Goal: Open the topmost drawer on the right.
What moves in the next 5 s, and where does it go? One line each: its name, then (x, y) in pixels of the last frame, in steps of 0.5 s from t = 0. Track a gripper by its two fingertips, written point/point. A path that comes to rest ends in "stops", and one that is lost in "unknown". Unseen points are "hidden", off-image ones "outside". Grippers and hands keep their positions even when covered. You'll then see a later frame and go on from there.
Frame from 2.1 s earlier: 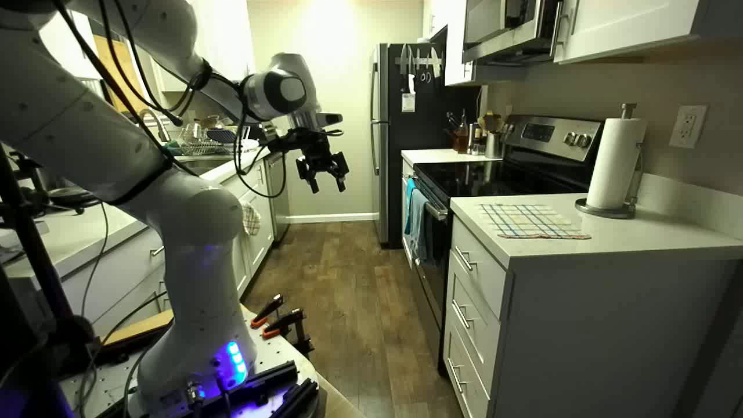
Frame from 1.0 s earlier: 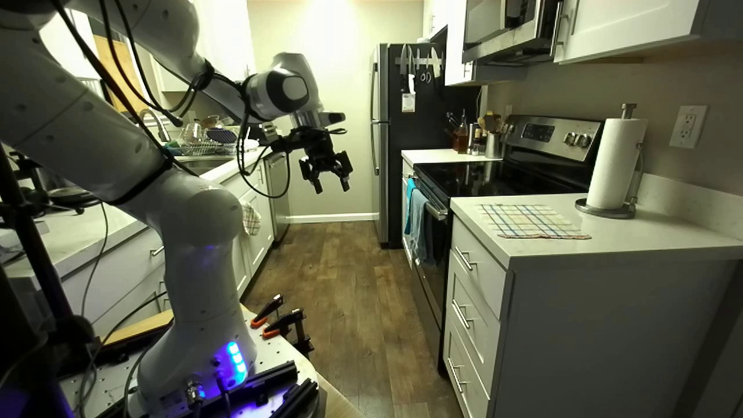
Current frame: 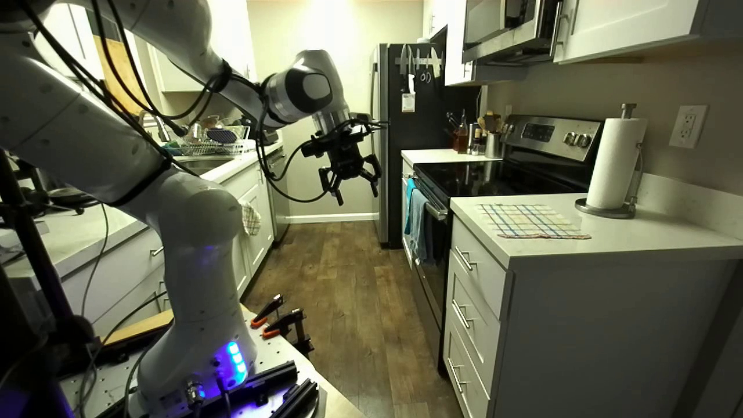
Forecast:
gripper: (376, 197)/(344, 205) (376, 197)/(344, 205) (401, 181)/(367, 189) (420, 188)/(386, 198) (438, 205)/(407, 215) (448, 220)/(417, 229) (449, 220)/(417, 229) (454, 213)/(424, 222) (458, 217)/(430, 226) (463, 233)/(436, 242) (458, 250)/(432, 258)

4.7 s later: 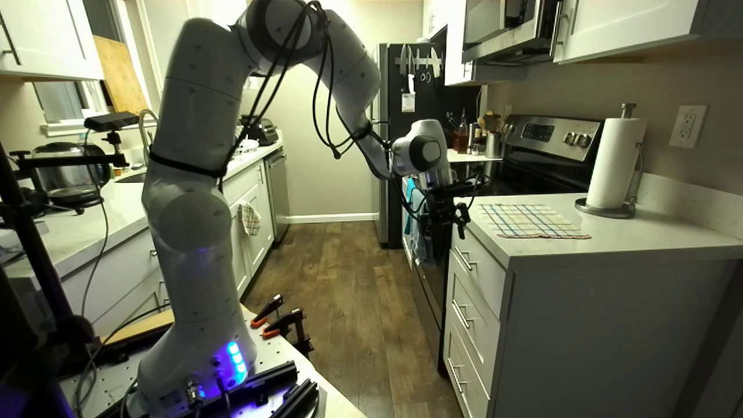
gripper: (462, 239)/(435, 247) (457, 253)/(432, 261) (454, 256)/(432, 267) (459, 258)/(440, 270) (468, 253)/(448, 266) (471, 255)/(449, 268) (471, 262)/(448, 275) (475, 260)/(452, 273) (474, 262)/(451, 274) stops

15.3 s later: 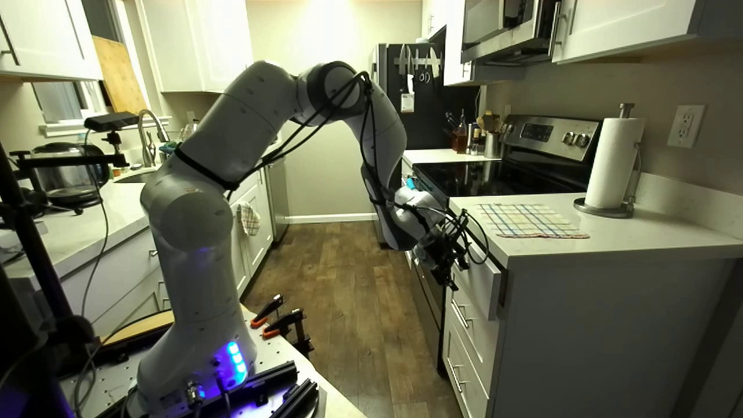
white drawer with cutlery tray: (475, 265) (470, 265) (466, 266) (466, 266) (467, 266) (465, 266) (461, 266) (447, 266) (440, 266) stops
gripper: (467, 271)/(456, 290) (466, 271)/(456, 290) (442, 274)/(432, 292) (441, 273)/(432, 292) (442, 273)/(433, 292) (444, 271)/(428, 290) (432, 275)/(410, 289) (404, 275)/(382, 291) (389, 276)/(369, 293) stops

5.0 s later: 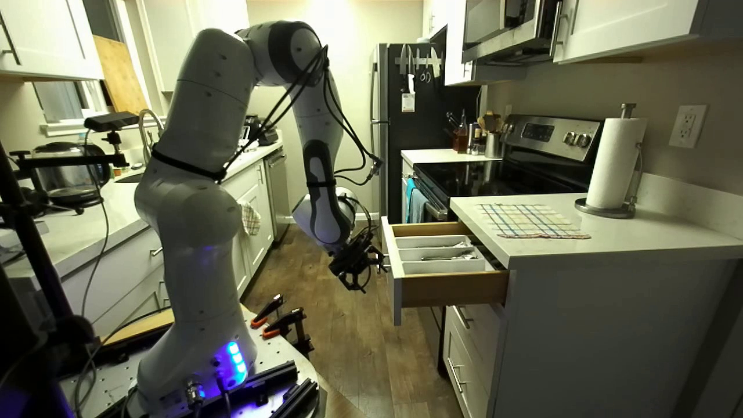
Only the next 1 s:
gripper: (386, 272)/(366, 291) (385, 265)/(366, 284) (377, 239)/(361, 261)

